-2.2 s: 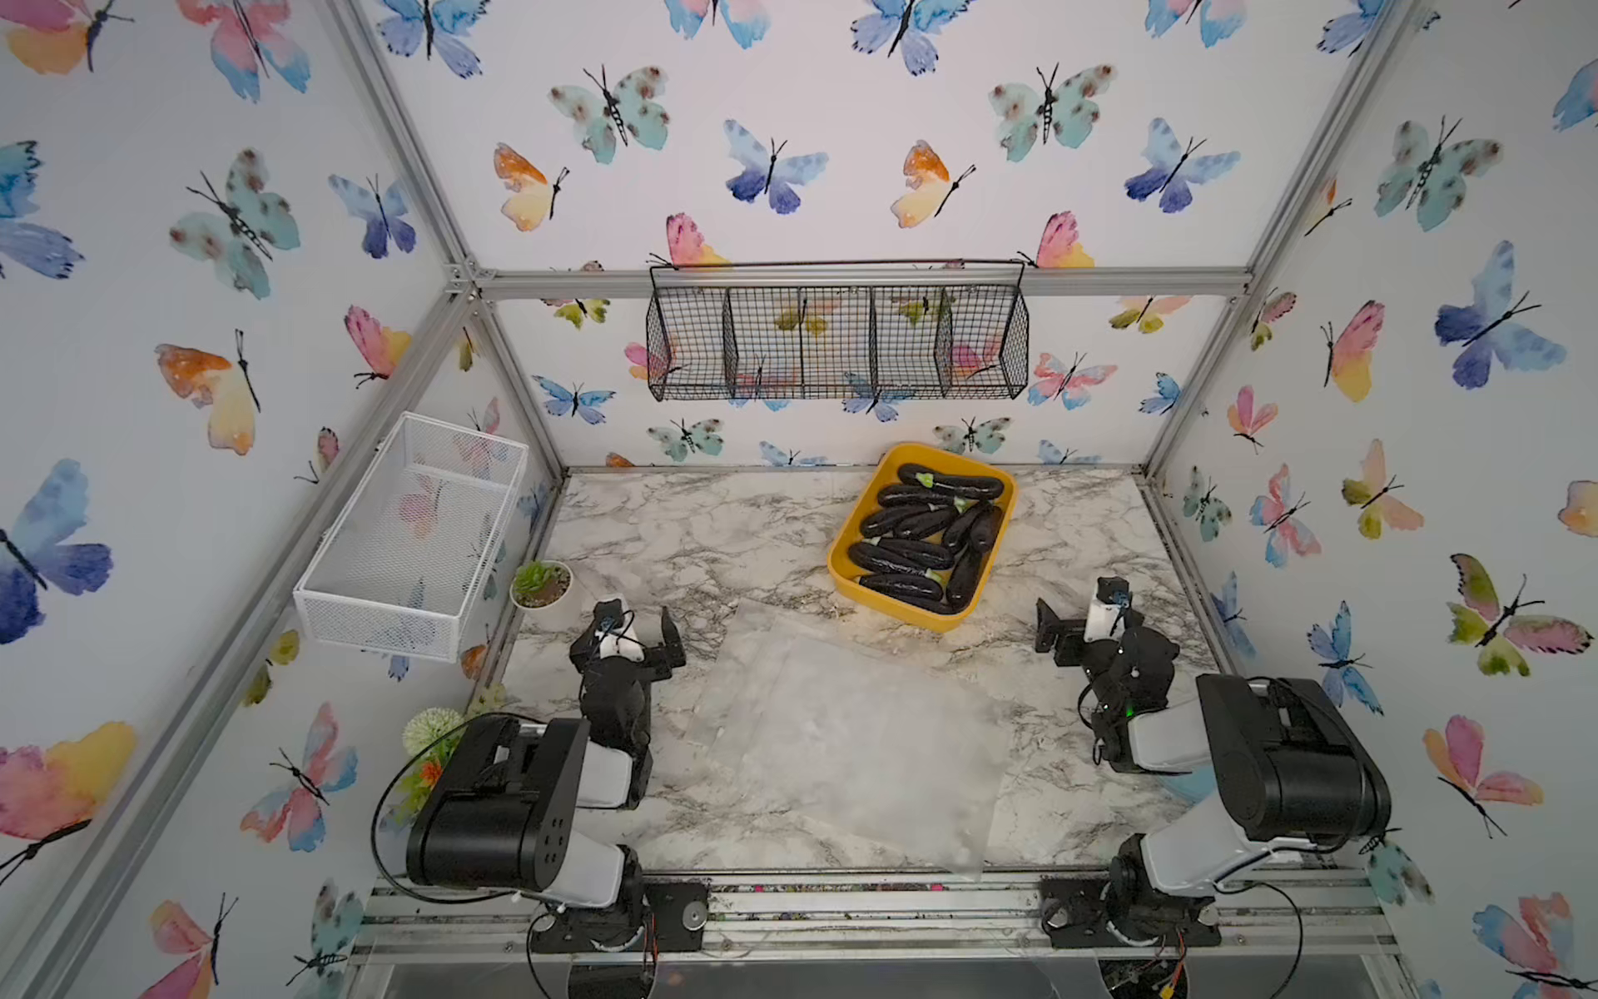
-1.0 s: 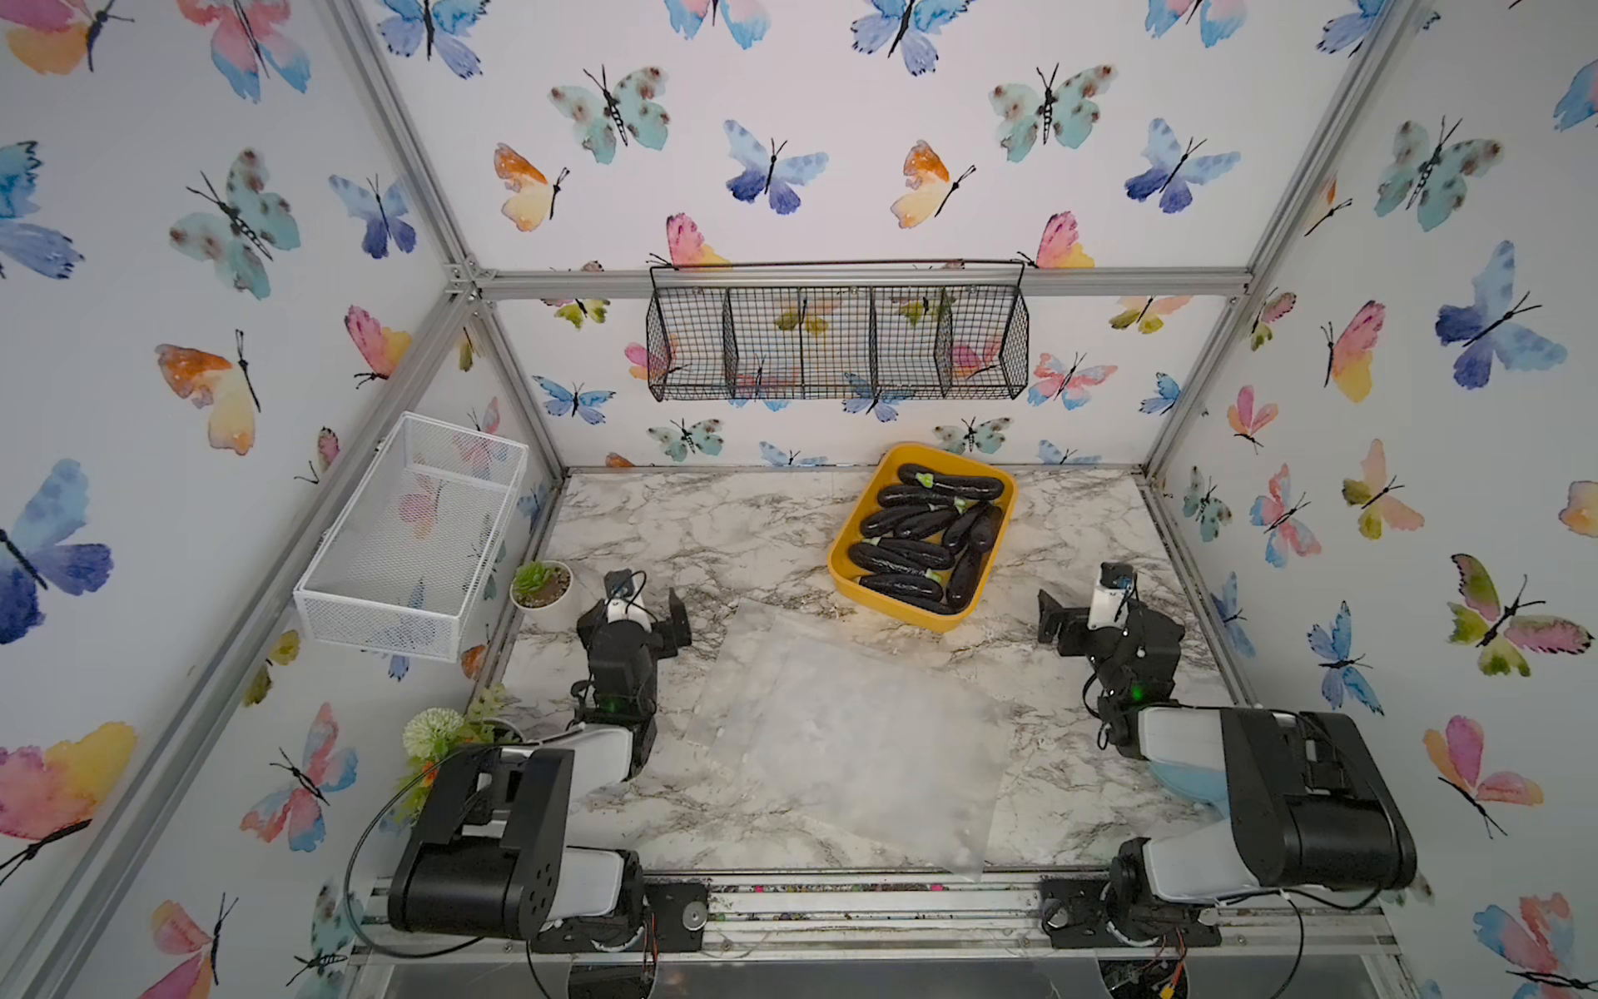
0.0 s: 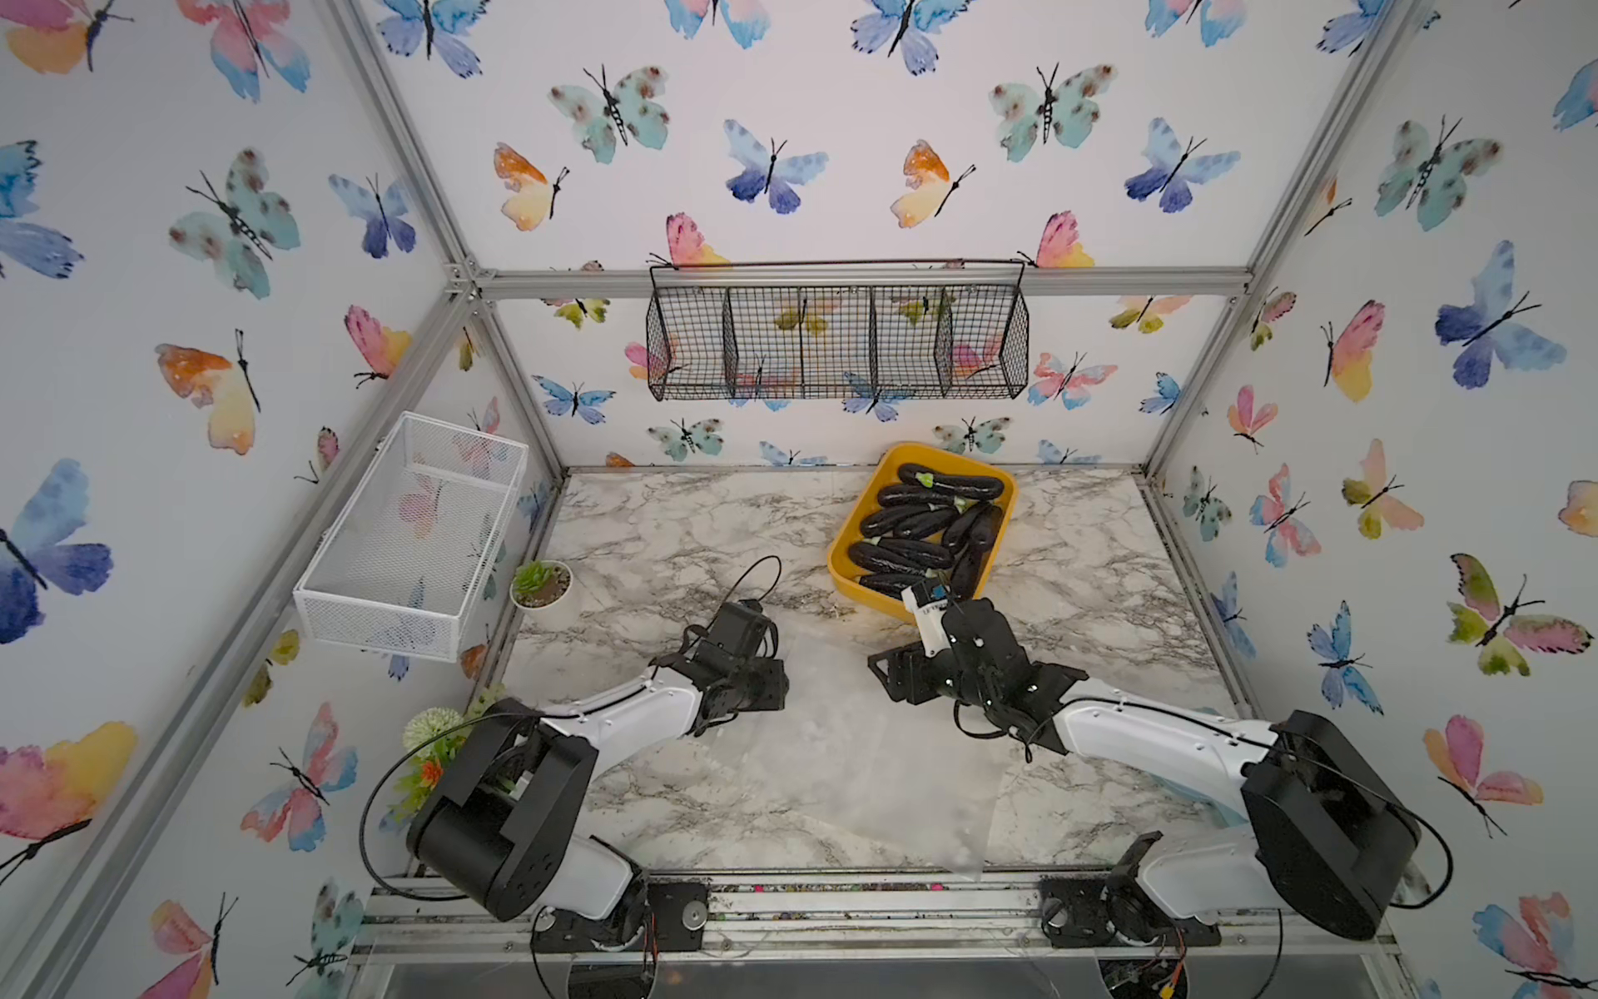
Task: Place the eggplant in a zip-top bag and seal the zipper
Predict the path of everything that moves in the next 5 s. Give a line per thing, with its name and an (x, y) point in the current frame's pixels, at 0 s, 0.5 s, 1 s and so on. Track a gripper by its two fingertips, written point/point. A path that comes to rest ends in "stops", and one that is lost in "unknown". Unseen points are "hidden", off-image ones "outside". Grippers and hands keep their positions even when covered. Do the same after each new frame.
clear zip-top bag: (854, 734) (882, 738) (903, 742) (909, 744) (914, 744) (924, 746) (915, 747) (906, 745) (892, 741) (870, 727) (831, 713)
clear zip-top bag: (871, 752) (903, 753) (924, 756) (929, 757) (933, 757) (940, 757) (935, 757) (931, 757) (931, 757) (954, 737) (957, 724)
robot's left gripper: (761, 686)/(788, 686) (798, 703)/(801, 703) (841, 702)/(842, 702) (846, 700)/(847, 700) (851, 701)/(852, 701) (855, 708)/(856, 708) (827, 707)/(853, 711) (781, 731)/(809, 729) (810, 728)/(830, 728) (829, 735)/(830, 735) (787, 696)/(805, 693)
robot's right gripper: (873, 659)/(909, 649) (874, 659)/(912, 650) (859, 664)/(887, 667) (859, 677)/(884, 684) (857, 675)/(876, 681) (863, 682)/(871, 684) (862, 675)/(866, 675) (855, 700)/(874, 699) (898, 739)/(920, 739) (885, 709)/(907, 709) (873, 680)/(899, 674)

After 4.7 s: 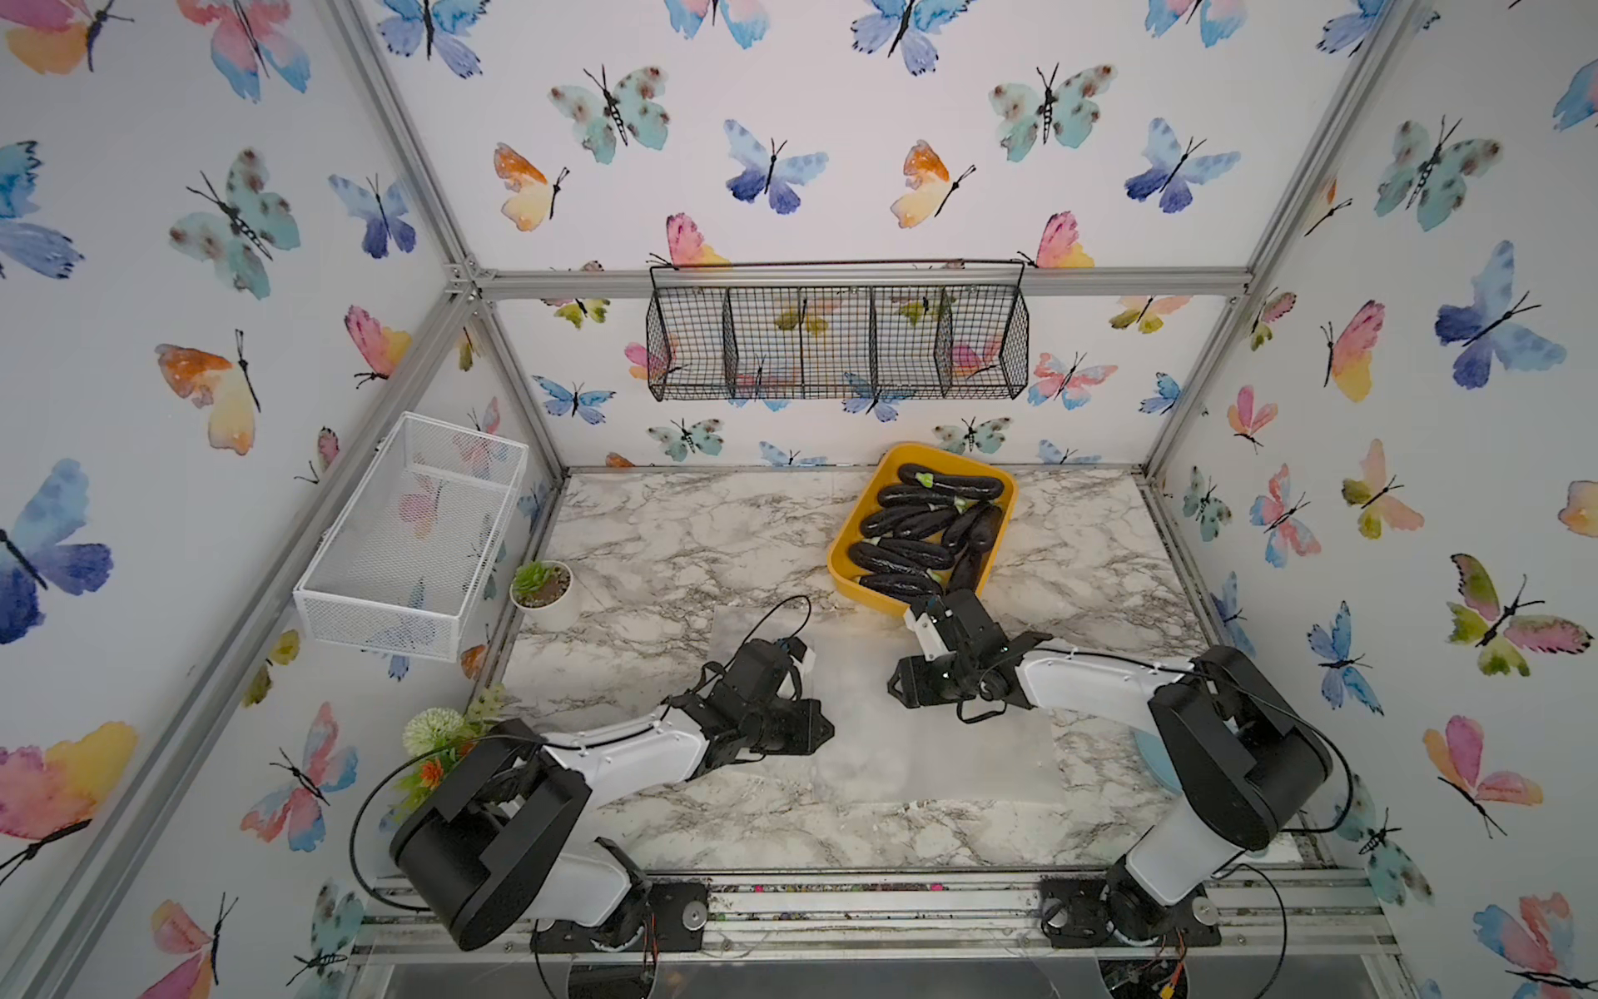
clear zip-top bag: (861, 719) (811, 709) (791, 709) stops
clear zip-top bag: (969, 724) (949, 724) (932, 724) (929, 724) (927, 724) (931, 724) (937, 724) (936, 724) (932, 724) (934, 724) (946, 723)
robot's left gripper: (830, 733)/(834, 733) (743, 688)/(766, 680) (732, 704)/(752, 696) (729, 698)/(748, 691) (730, 694)/(749, 687) (730, 694)/(749, 687) (760, 687)/(779, 683) (781, 690)/(803, 683) (757, 690)/(777, 682) (756, 694)/(776, 687) (798, 702)/(820, 696)
robot's right gripper: (889, 690)/(914, 687) (828, 697)/(856, 689) (810, 699)/(830, 695) (814, 699)/(825, 698) (805, 688)/(822, 686) (814, 692)/(821, 692) (826, 697)/(828, 697) (811, 686)/(831, 683) (820, 697)/(835, 695) (828, 696)/(829, 696) (844, 700)/(846, 700)

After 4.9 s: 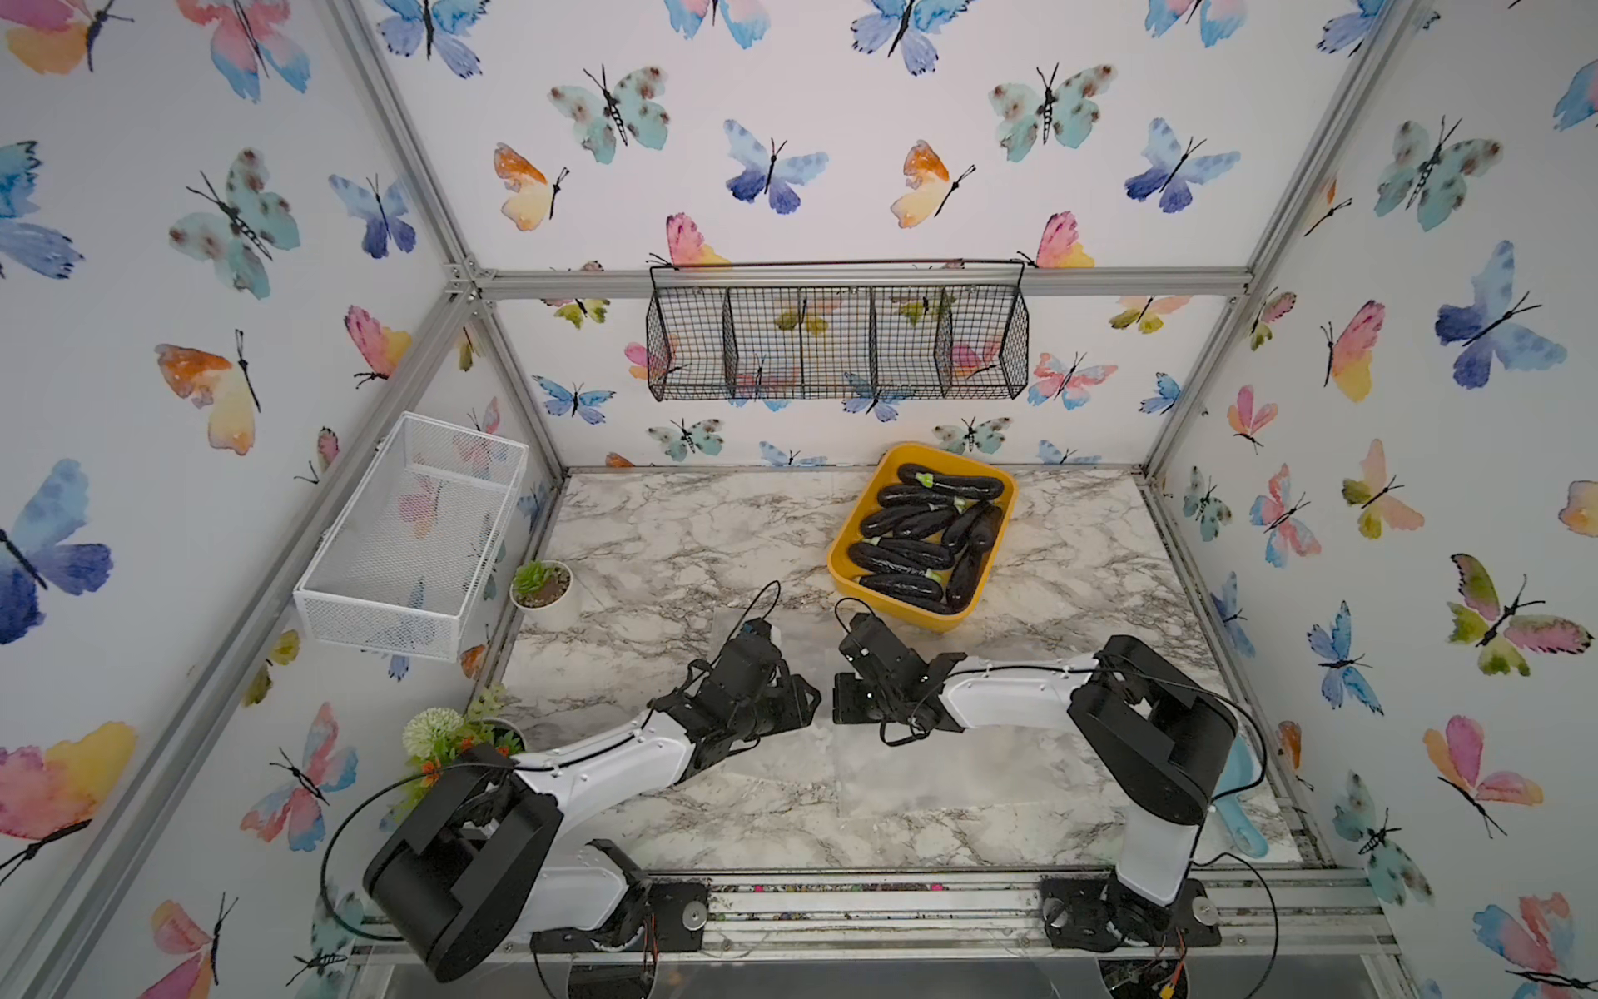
robot's left gripper: (794, 701)/(817, 696) (779, 693)/(799, 686) (760, 693)/(780, 685) (758, 691)/(778, 683) (772, 693)/(792, 687) (806, 693)/(826, 686) (819, 687)/(835, 680) stops

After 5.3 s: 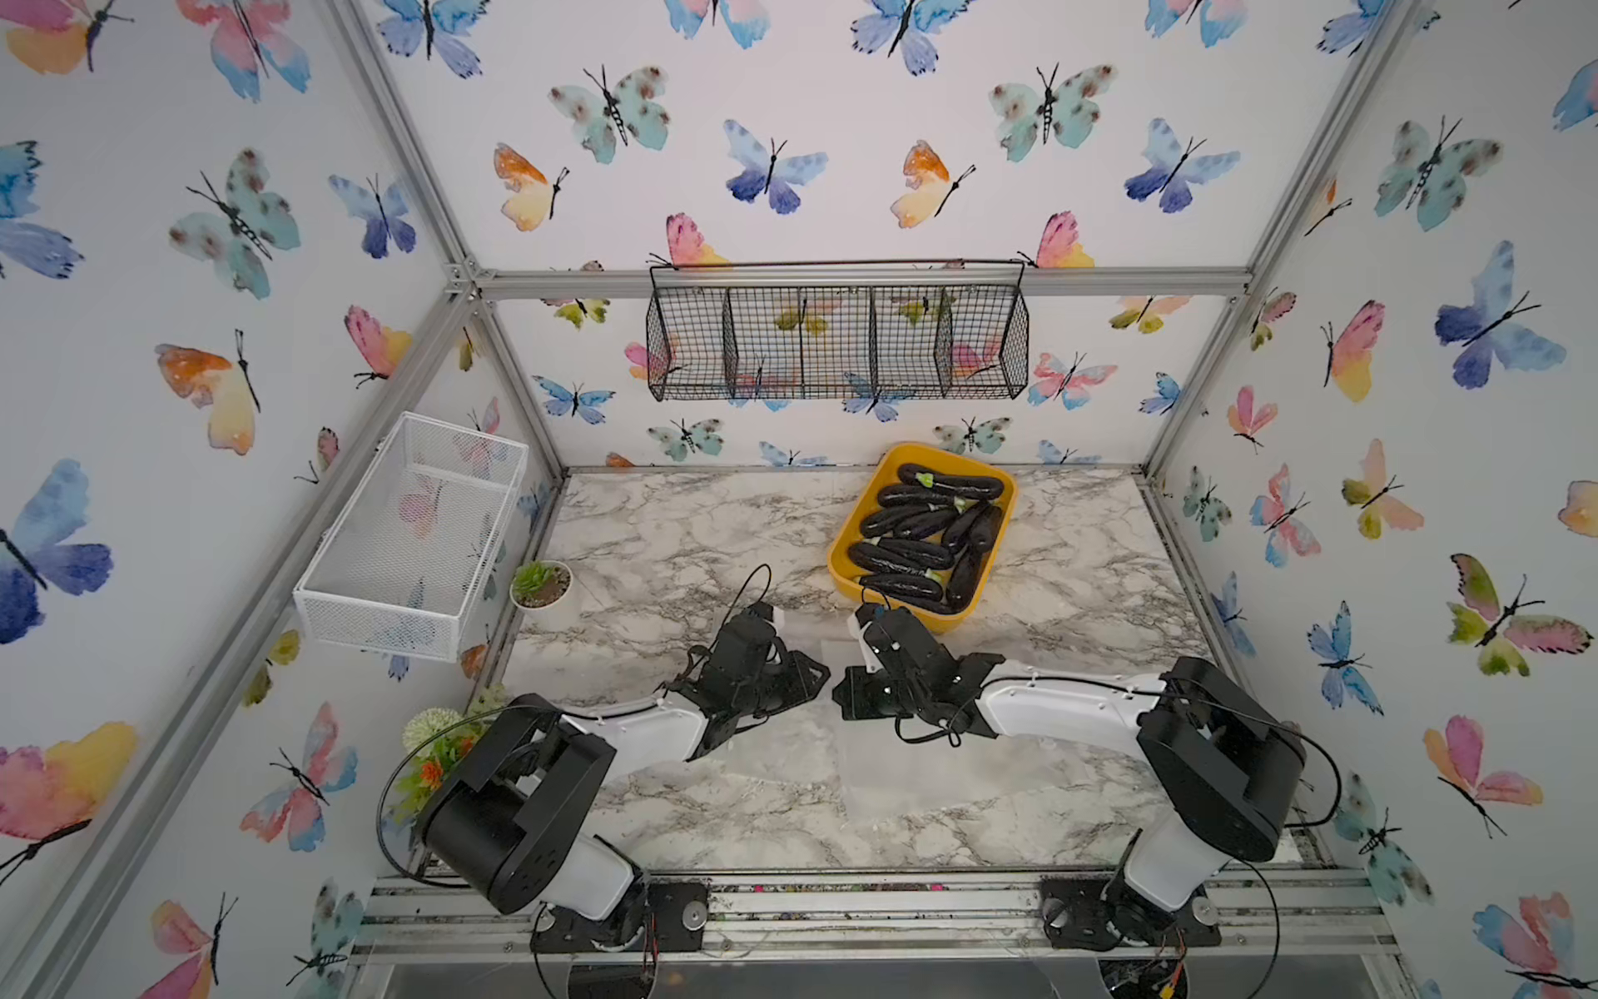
clear zip-top bag: (779, 707) (779, 707) (780, 707) (781, 706) (776, 701) (771, 693) (755, 675) (739, 657) (746, 681) stops
clear zip-top bag: (951, 722) (951, 722) (952, 722) (954, 722) (947, 725) (941, 729) (901, 725) (861, 722) stops
robot's left gripper: (816, 679)/(829, 673) (822, 684)/(835, 679) (836, 690)/(837, 690) (835, 687)/(837, 686) (836, 672)/(837, 672) (828, 668)/(835, 668) (831, 689)/(833, 689) (756, 571)/(758, 571) (765, 631)/(767, 631) (796, 652)/(798, 652) (809, 637)/(810, 637)
robot's right gripper: (834, 695)/(836, 695) (831, 691)/(833, 691) (849, 686)/(851, 686) (845, 687)/(865, 684) (844, 698)/(867, 694) (858, 690)/(859, 690) (846, 669)/(847, 669) (763, 586)/(765, 585) (799, 619)/(805, 618) (829, 633)/(855, 627) (910, 552)/(940, 543)

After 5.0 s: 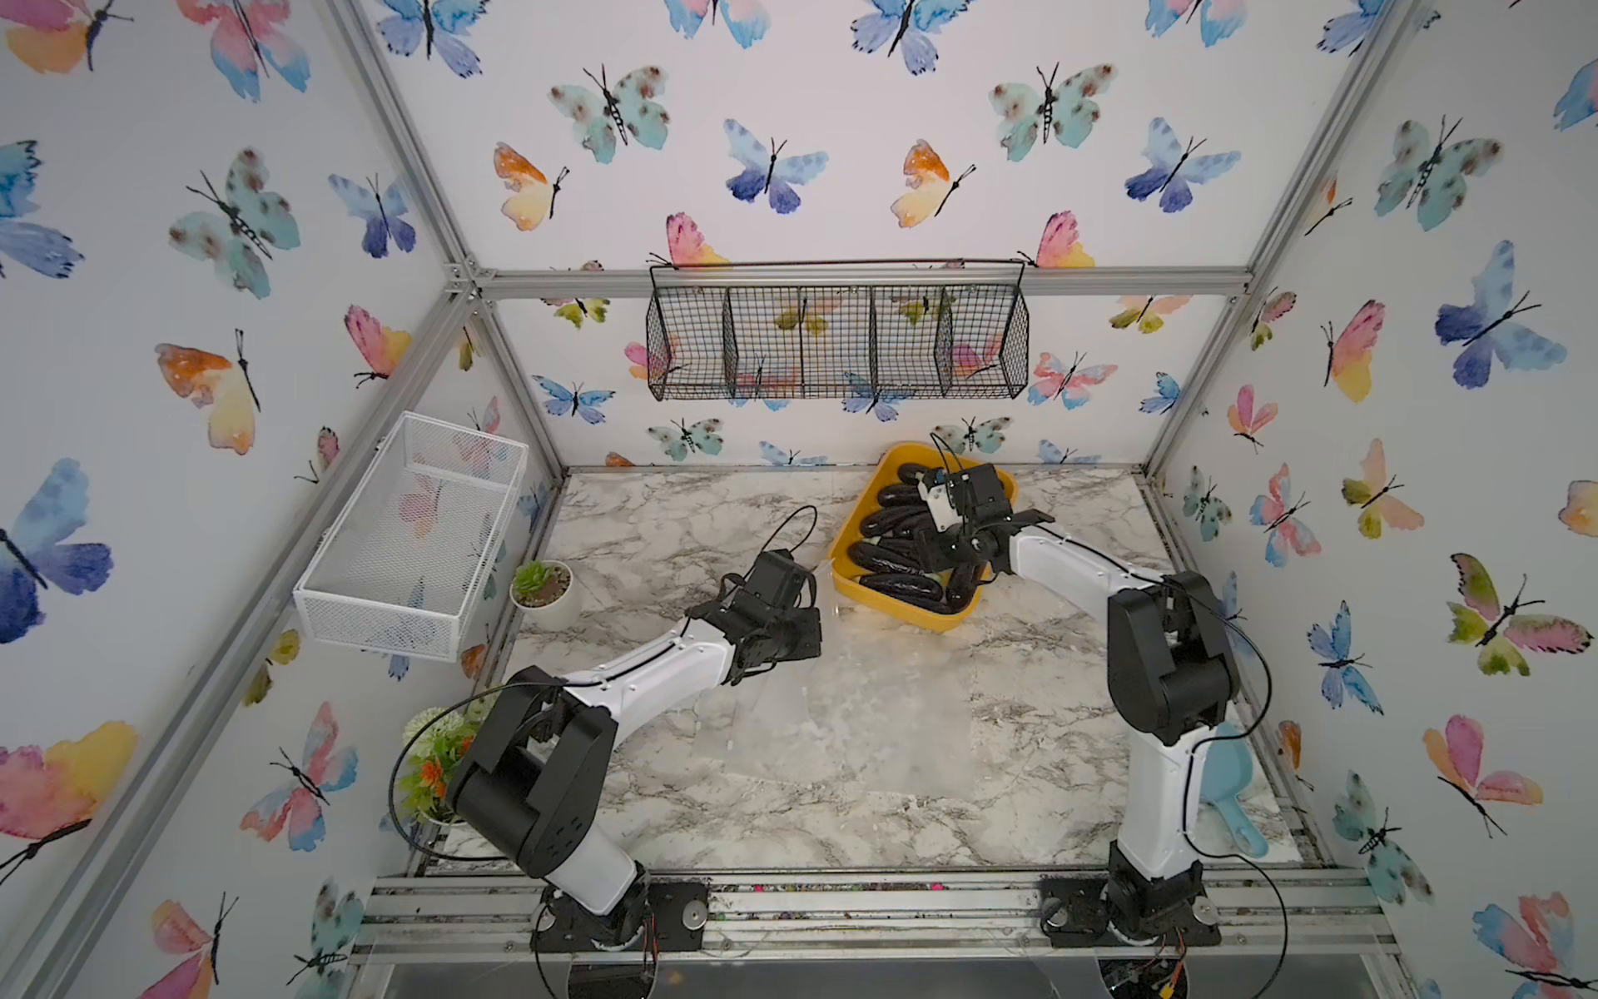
clear zip-top bag: (752, 692) (752, 692) (752, 692) (752, 692) (755, 692) (762, 695) (774, 701) (772, 707) (781, 715) (779, 715) (767, 706)
dark purple eggplant: (886, 559) (886, 561) (885, 564) (883, 564) (893, 556) (907, 594) (896, 685) (881, 699) (867, 690) (855, 679) (849, 669)
robot's left gripper: (809, 637)/(810, 637) (811, 643)/(813, 642) (808, 641)/(811, 641) (806, 636)/(814, 635) (807, 642)/(813, 641) (826, 644)/(827, 644) (845, 654)/(846, 654) (844, 667)/(845, 667) (830, 694)/(832, 695) (826, 682)/(828, 682) (832, 672)/(833, 672)
robot's right gripper: (910, 552)/(940, 543) (888, 563)/(910, 548) (882, 574)/(902, 558) (878, 577)/(893, 564) (885, 545)/(900, 535) (916, 599)/(933, 593) (897, 688)/(910, 686) (878, 700)/(892, 699) (854, 692)/(870, 691) (826, 667)/(853, 671) (846, 689)/(867, 688)

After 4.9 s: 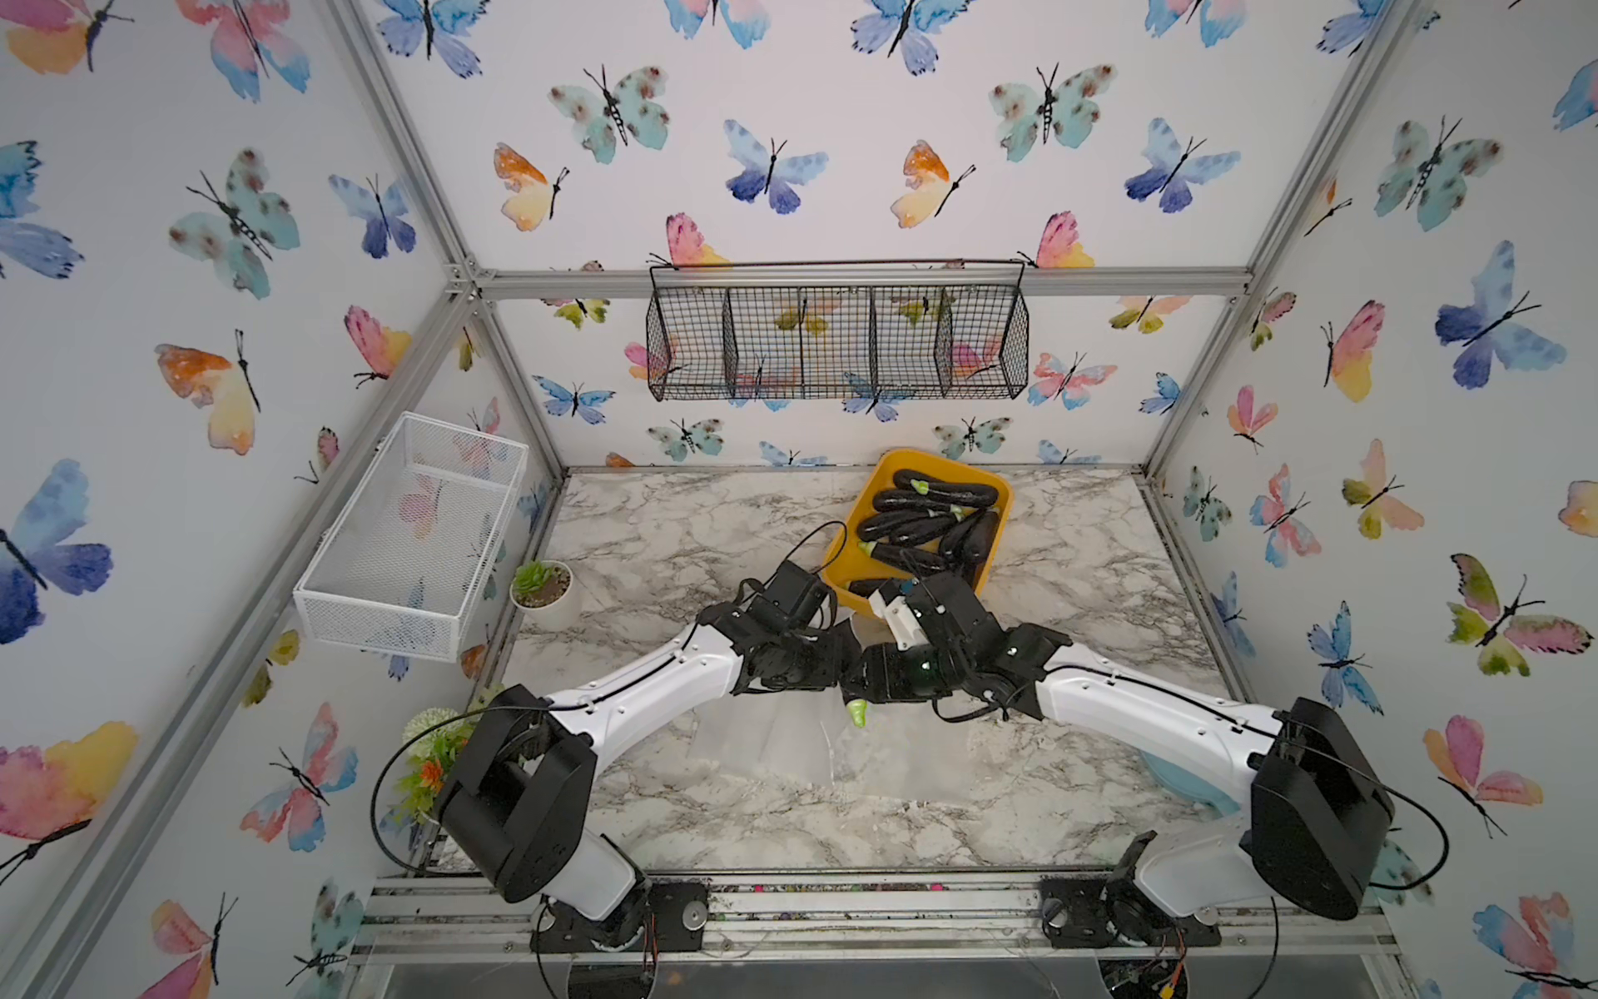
clear zip-top bag: (767, 707) (767, 704) (776, 709) (762, 697) (685, 658) (661, 657) (704, 702) (707, 702) (709, 702) (712, 703) (722, 707)
dark purple eggplant: (849, 669) (849, 667) (839, 664) (811, 644) hidden hidden (751, 697) (758, 696) (765, 695) stops
dark purple eggplant: (889, 587) (889, 587) (889, 587) (889, 587) (889, 587) (889, 587) (889, 584) (886, 567) (884, 550) (884, 577) (864, 679)
robot's left gripper: (832, 673)/(833, 673) (833, 668)/(835, 668) (823, 673)/(825, 673) (801, 648)/(803, 648) (653, 593)/(655, 593) (737, 639)/(738, 639) (776, 672)/(777, 673) (782, 666)/(784, 666) (787, 662)/(789, 661) (789, 664)/(792, 664) (798, 669)/(801, 669)
robot's right gripper: (842, 683)/(864, 683) (849, 701)/(860, 700) (836, 701)/(851, 700) (828, 642)/(861, 638) (829, 620)/(862, 613) (892, 555)/(925, 548) (895, 595)/(923, 578) (899, 600)/(922, 583) (904, 590)/(922, 577) (897, 633)/(919, 628) (889, 737)/(912, 732)

